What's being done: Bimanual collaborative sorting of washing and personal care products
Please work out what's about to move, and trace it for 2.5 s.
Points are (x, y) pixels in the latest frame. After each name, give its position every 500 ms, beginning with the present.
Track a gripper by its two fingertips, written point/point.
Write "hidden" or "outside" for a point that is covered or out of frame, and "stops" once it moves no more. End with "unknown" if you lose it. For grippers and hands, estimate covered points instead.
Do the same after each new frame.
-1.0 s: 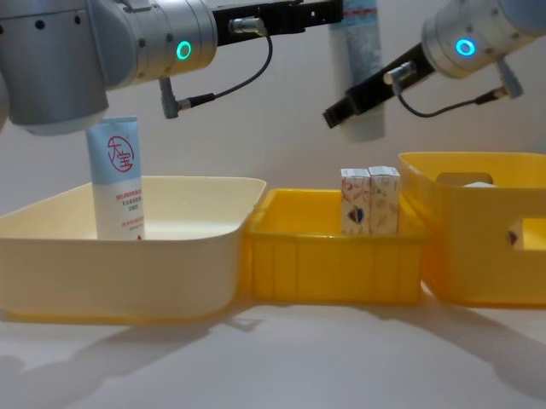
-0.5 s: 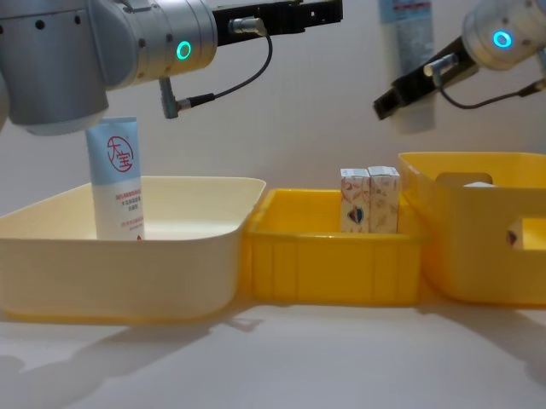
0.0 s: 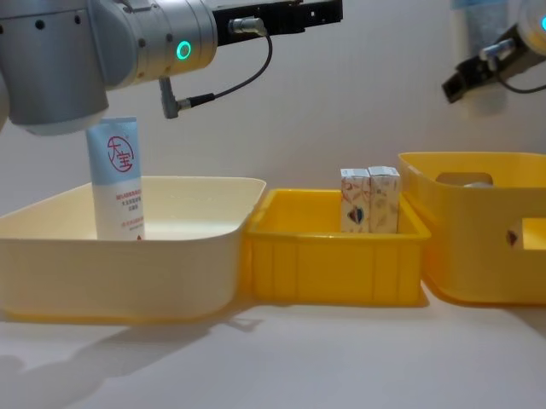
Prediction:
blue and white cleanser tube: (481, 42) (520, 51) (503, 68) (494, 91) (508, 180) (517, 233)
right gripper: (447, 95)/(456, 92) (488, 105)/(497, 101) (477, 128)/(487, 122) (480, 153)/(491, 144) (499, 167)/(501, 155) (510, 174)/(506, 160)

